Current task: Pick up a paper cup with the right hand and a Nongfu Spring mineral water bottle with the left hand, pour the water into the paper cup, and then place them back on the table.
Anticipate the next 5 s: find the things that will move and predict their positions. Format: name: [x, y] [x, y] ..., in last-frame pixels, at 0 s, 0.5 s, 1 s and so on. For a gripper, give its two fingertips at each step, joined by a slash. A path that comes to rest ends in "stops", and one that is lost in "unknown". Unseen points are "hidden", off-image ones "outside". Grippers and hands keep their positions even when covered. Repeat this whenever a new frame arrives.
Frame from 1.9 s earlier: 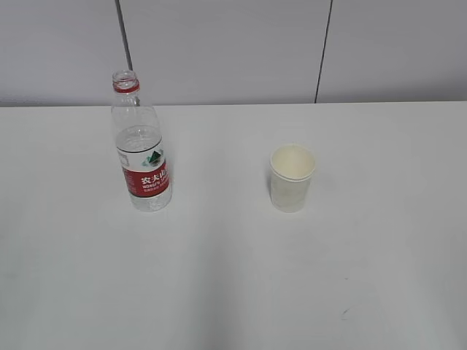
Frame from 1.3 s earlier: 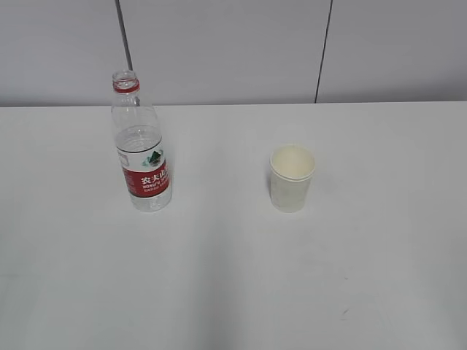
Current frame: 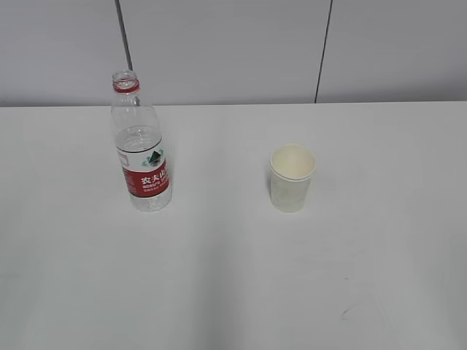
robot's right gripper: outside outside outside outside outside outside outside outside outside [453, 168]/outside [422, 166]/outside

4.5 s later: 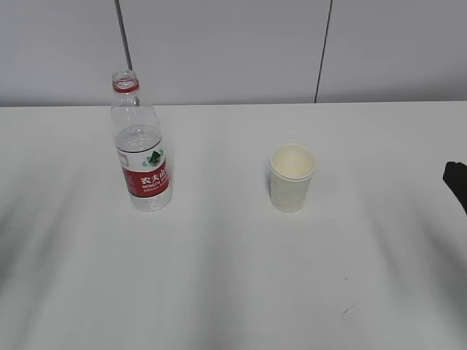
white paper cup: [291, 178] [291, 178] [291, 178] [291, 178] [291, 178] [291, 178] [291, 178] [291, 178] [289, 177] [285, 175] [282, 172]
robot's left gripper: outside outside outside outside/[21, 159] [6, 167]/[43, 176] [8, 167]/[44, 176] [8, 167]/[45, 176] [8, 167]/[44, 176] [7, 167]/[44, 176] [7, 167]/[44, 176] [23, 167]/[58, 177]
robot's right gripper: [452, 167]/outside [420, 166]/outside [401, 173]/[445, 158] [390, 188]/[432, 174] [377, 186]/[417, 169] [345, 188]/[379, 167] [312, 200]/[342, 179] [293, 199]/[319, 178] [267, 195]/[291, 172] [266, 191]/[286, 172] [262, 183]/[280, 166]

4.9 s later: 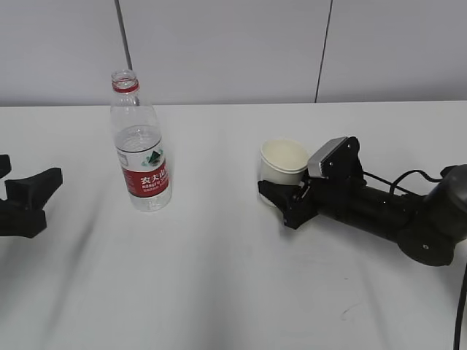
clear water bottle with red label: [140, 145] [140, 145] [140, 145] [140, 145] [141, 145] [142, 145] [138, 142] [133, 135] [128, 125] [124, 115] [128, 108]
white paper cup: [282, 173] [281, 171] [280, 172] [277, 176] [273, 177] [258, 183] [251, 185] [247, 185] [240, 186] [234, 186] [228, 177]
robot's left gripper: [13, 166]/[49, 175] [61, 176]/[92, 188] [94, 159]/[127, 173] [118, 164]/[146, 179] [142, 159]/[168, 174] [138, 157]/[165, 169] [139, 157]/[160, 166] [136, 156]/[157, 164] [125, 141]/[146, 153] [118, 119]/[137, 137] [121, 109]/[137, 130]
robot's right gripper: [263, 185]/[281, 168] [262, 185]/[279, 168] [262, 185]/[279, 168] [257, 193]/[274, 174] [253, 192]/[268, 171] [243, 198]/[257, 176] [233, 203]/[247, 179] [227, 197]/[240, 175] [218, 200]/[228, 177] [216, 206]/[225, 182] [212, 197]/[220, 174]

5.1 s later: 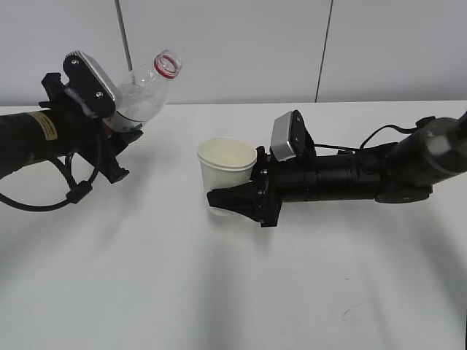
clear water bottle with red label: [128, 107] [131, 103] [141, 107] [142, 108] [141, 108] [140, 112] [139, 117] [137, 120] [144, 125] [143, 128] [142, 129]
white paper cup: [227, 176] [228, 166] [228, 163] [232, 161] [222, 170] [221, 169] [222, 170] [221, 175] [222, 181] [223, 185] [224, 189]
robot's left gripper: [121, 108]/[137, 130] [122, 101]/[135, 124] [131, 101]/[140, 126] [132, 101]/[136, 126] [131, 101]/[134, 126] [129, 97]/[131, 123] [132, 103]/[131, 128] [126, 106]/[124, 131] [133, 109]/[130, 134] [129, 111]/[125, 135] [128, 111]/[123, 135]
robot's right gripper: [212, 195]/[219, 172] [216, 184]/[225, 163] [216, 181]/[225, 160] [220, 179]/[230, 158] [210, 191]/[217, 167] [212, 187]/[221, 164] [211, 186]/[220, 164] [211, 195]/[219, 173] [214, 201]/[221, 178] [216, 208]/[221, 184] [218, 213]/[222, 189]

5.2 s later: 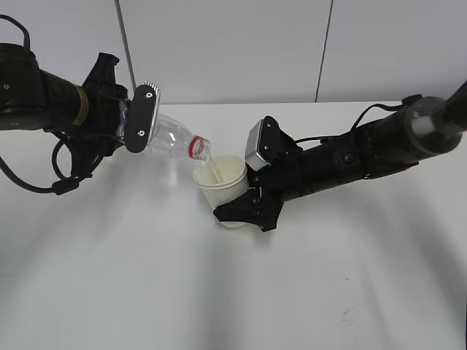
clear water bottle with red label: [142, 130] [142, 130] [142, 130] [142, 131] [143, 131] [148, 132] [151, 127] [153, 122] [148, 94] [136, 77] [128, 85]
white paper cup: [224, 190] [224, 190] [224, 190] [224, 190] [224, 191] [225, 191] [224, 182] [223, 173] [224, 157] [235, 138] [253, 123]
robot's left gripper: [128, 111]/[123, 135] [128, 110]/[122, 134] [128, 110]/[122, 134] [128, 109]/[122, 133] [129, 109]/[123, 133] [137, 110]/[130, 134] [137, 110]/[131, 134] [135, 115]/[136, 139] [131, 101]/[145, 120] [126, 98]/[145, 112] [114, 102]/[135, 111]
robot's right gripper: [218, 213]/[222, 189] [218, 214]/[222, 189] [218, 213]/[223, 189] [218, 214]/[223, 189] [218, 214]/[223, 189] [219, 214]/[223, 190] [219, 214]/[223, 190] [214, 197]/[221, 174] [211, 175]/[223, 154] [217, 154]/[231, 137] [239, 133]/[256, 120]

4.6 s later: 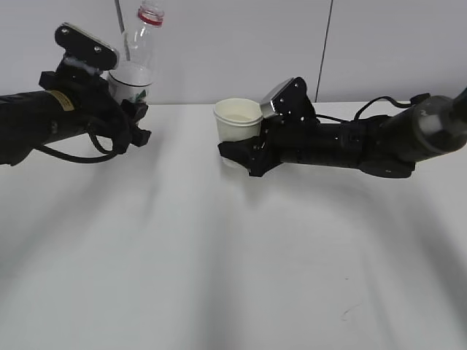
clear water bottle with red label: [133, 74] [126, 89] [131, 106] [145, 119] [154, 128] [157, 130] stops
white paper cup: [239, 133] [259, 119] [277, 117] [283, 127] [285, 135] [285, 137] stops
robot's left gripper: [121, 95]/[141, 107] [116, 110]/[137, 118] [126, 122]/[147, 128] [149, 141]/[168, 149] [159, 145]/[176, 154] [160, 145]/[178, 154] [159, 148]/[182, 160] [148, 163]/[176, 176] [126, 170]/[156, 183] [86, 170]/[121, 181] [50, 167]/[87, 174]
robot's right gripper: [224, 147]/[239, 131] [244, 129]/[261, 116] [260, 125]/[280, 113] [269, 137]/[290, 127] [268, 144]/[289, 134] [268, 145]/[289, 134] [264, 145]/[288, 132] [265, 158]/[292, 145] [271, 165]/[299, 153] [288, 161]/[318, 150] [326, 153]/[361, 146]

